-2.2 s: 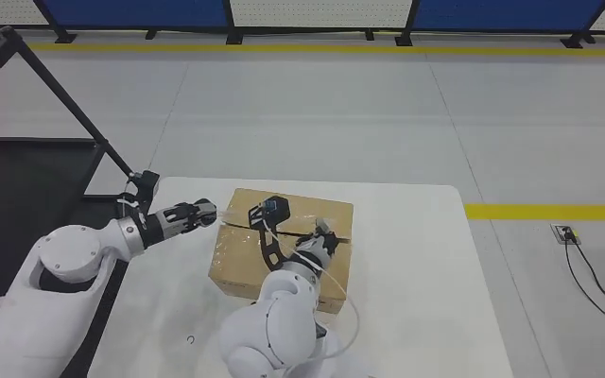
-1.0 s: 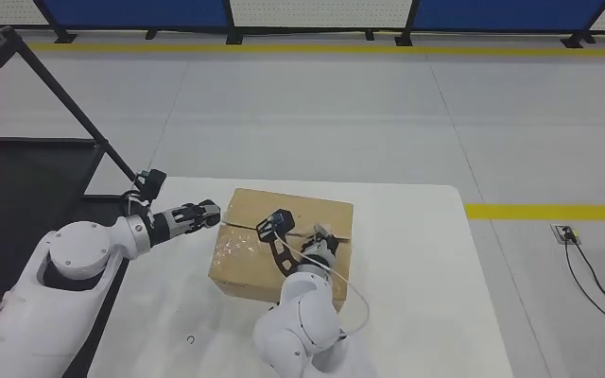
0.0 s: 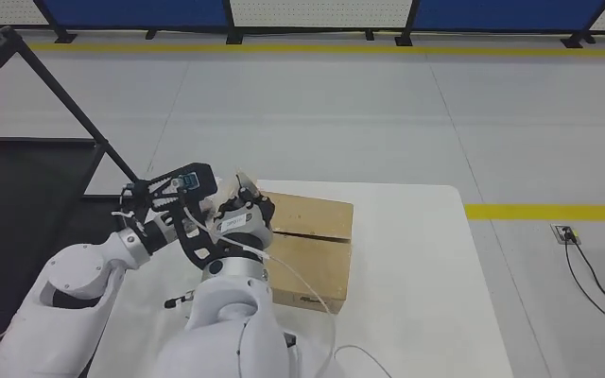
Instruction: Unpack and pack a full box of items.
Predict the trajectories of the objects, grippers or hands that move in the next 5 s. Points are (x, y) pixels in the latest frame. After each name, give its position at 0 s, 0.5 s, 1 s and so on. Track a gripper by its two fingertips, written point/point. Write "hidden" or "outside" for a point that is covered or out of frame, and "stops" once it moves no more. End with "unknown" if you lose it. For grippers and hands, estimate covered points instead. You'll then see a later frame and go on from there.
clear tape strip: (225, 202) (216, 180) (215, 167) (217, 167) (230, 170) (244, 175) (254, 187) (263, 200) (272, 213) (274, 223) (275, 227)
robot's left gripper: (214, 201)/(214, 201) (203, 207)/(195, 197) (192, 200)/(175, 189) (194, 200)/(175, 188) (202, 200)/(182, 199) (217, 197)/(202, 203) (217, 195)/(217, 195) (214, 201)/(214, 201) (220, 210)/(220, 209) (222, 221)/(222, 221) (221, 222)/(221, 221)
robot's right gripper: (247, 181)/(248, 181) (249, 147)/(250, 147) (250, 130)/(251, 130) (257, 131)/(258, 131) (285, 138)/(285, 138) (286, 139)/(287, 139) (297, 149)/(298, 149) (315, 183)/(315, 183) (323, 217)/(324, 216) (324, 226)/(325, 226) (328, 236)/(328, 236)

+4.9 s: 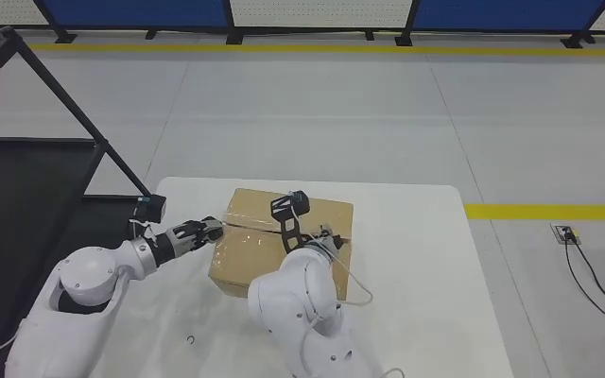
clear tape strip: (275, 226) (277, 230) (278, 230) (278, 231) (280, 231) (282, 231) (285, 233) (287, 235) (285, 235) (273, 217) (262, 196)
robot's left gripper: (221, 222)/(221, 222) (223, 224)/(223, 224) (223, 228)/(226, 221) (220, 225)/(222, 219) (217, 222)/(219, 218) (224, 213)/(225, 210) (245, 258)/(248, 254) (246, 250)/(249, 248) (247, 240)/(247, 239) (241, 226)/(241, 226) (219, 217)/(216, 214)
robot's right gripper: (326, 235)/(327, 234) (328, 239)/(328, 239) (327, 238)/(327, 237) (329, 238)/(330, 238) (333, 237)/(333, 237) (334, 236)/(335, 236) (333, 236)/(334, 236) (331, 236)/(332, 236) (328, 233)/(329, 233) (312, 206)/(313, 206) (305, 172)/(305, 172)

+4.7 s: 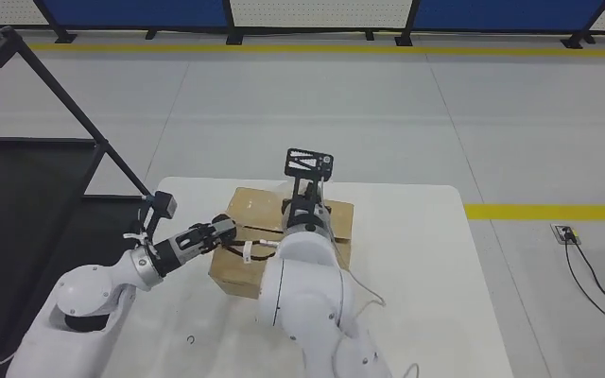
clear tape strip: (267, 204) (259, 191) (276, 202) (279, 222) (282, 229) stops
robot's left gripper: (235, 221)/(236, 220) (210, 217)/(206, 213) (192, 206)/(192, 205) (175, 194)/(175, 194) (178, 197)/(177, 194) (180, 206)/(190, 196) (181, 204)/(191, 197) (158, 186)/(206, 199) (187, 185)/(223, 205) (215, 200)/(216, 200) (230, 206)/(230, 207)
robot's right gripper: (305, 191)/(306, 191) (305, 171)/(306, 171) (315, 189)/(315, 189) (341, 228)/(341, 229) (344, 231)/(344, 231) (338, 236)/(338, 237) (332, 235)/(332, 235) (330, 234)/(330, 235) (332, 231)/(332, 232) (333, 232)/(333, 232) (334, 236)/(335, 237)

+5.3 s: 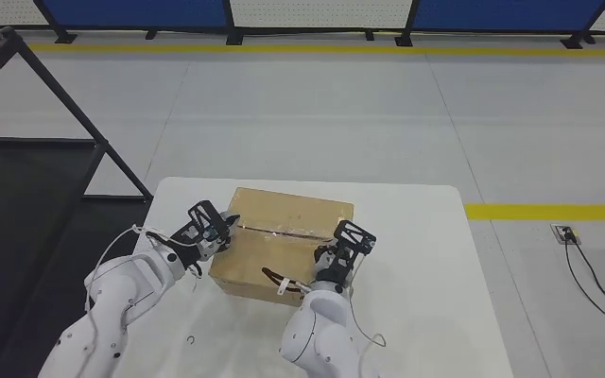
clear tape strip: (284, 233) (285, 233) (286, 233) (286, 232) (286, 232) (286, 234) (286, 232) (287, 220) (293, 219) (292, 224) (290, 226)
robot's left gripper: (240, 214)/(240, 215) (243, 217)/(243, 218) (245, 221)/(245, 222) (246, 222)/(246, 222) (246, 222)/(246, 223) (246, 223)/(246, 223) (244, 217)/(244, 217) (241, 207)/(241, 208) (260, 209)/(260, 209) stops
robot's right gripper: (335, 238)/(335, 238) (336, 236)/(337, 236) (334, 236)/(334, 236) (335, 234)/(336, 235) (326, 228)/(346, 237) (334, 228)/(356, 238) (336, 229)/(361, 241) (343, 229)/(346, 230) (344, 231)/(344, 231) (341, 236)/(341, 236) (338, 240)/(338, 240)

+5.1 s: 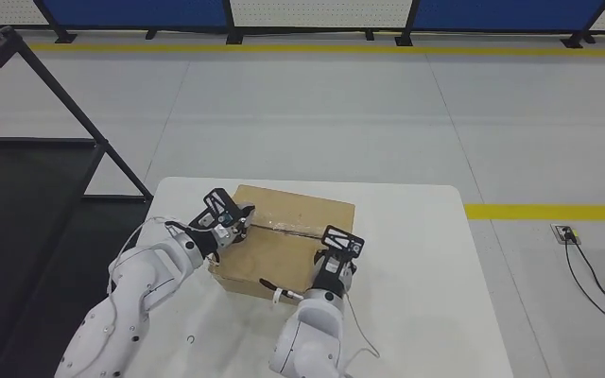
robot's left gripper: (255, 207)/(255, 207) (248, 209)/(248, 210) (217, 193)/(218, 193) (237, 208)/(237, 209) (250, 212)/(250, 212) (221, 183)/(221, 183) (175, 181)/(176, 181) (174, 185)/(174, 185) (179, 187)/(179, 187) (203, 197)/(203, 197) (211, 202)/(212, 202)
robot's right gripper: (339, 238)/(339, 239) (338, 237)/(339, 237) (340, 241)/(340, 241) (336, 244)/(337, 244) (339, 241)/(339, 241) (341, 235)/(342, 235) (338, 225)/(339, 225) (332, 212)/(333, 212) (328, 221)/(328, 221) (322, 224)/(322, 225) (311, 203)/(311, 203)

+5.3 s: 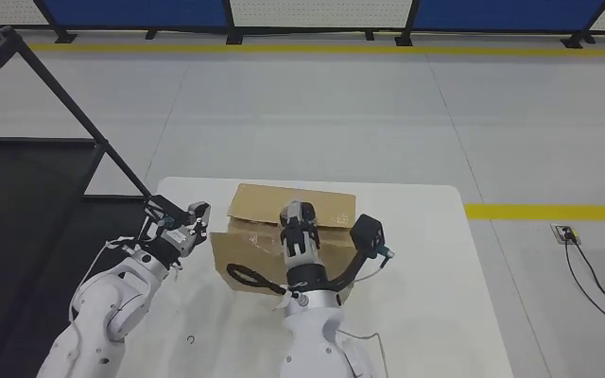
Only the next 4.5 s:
clear tape strip: (284, 235) (284, 216) (284, 216) (285, 216) (285, 216) (286, 216) (289, 219) (292, 221) stops
robot's left gripper: (210, 204)/(210, 204) (182, 190)/(182, 190) (179, 189)/(179, 189) (175, 184)/(175, 184) (174, 185)/(174, 185) (188, 185)/(189, 186) (227, 196)/(227, 196) (255, 212)/(256, 212) (260, 217)/(260, 218) (262, 216)/(262, 216)
robot's right gripper: (293, 200)/(293, 201) (288, 192)/(288, 193) (288, 191)/(288, 192) (289, 193)/(290, 193) (286, 189)/(286, 189) (307, 199)/(307, 200) (322, 205)/(322, 205) (326, 210)/(326, 210) (326, 213)/(326, 214) (323, 211)/(330, 223)

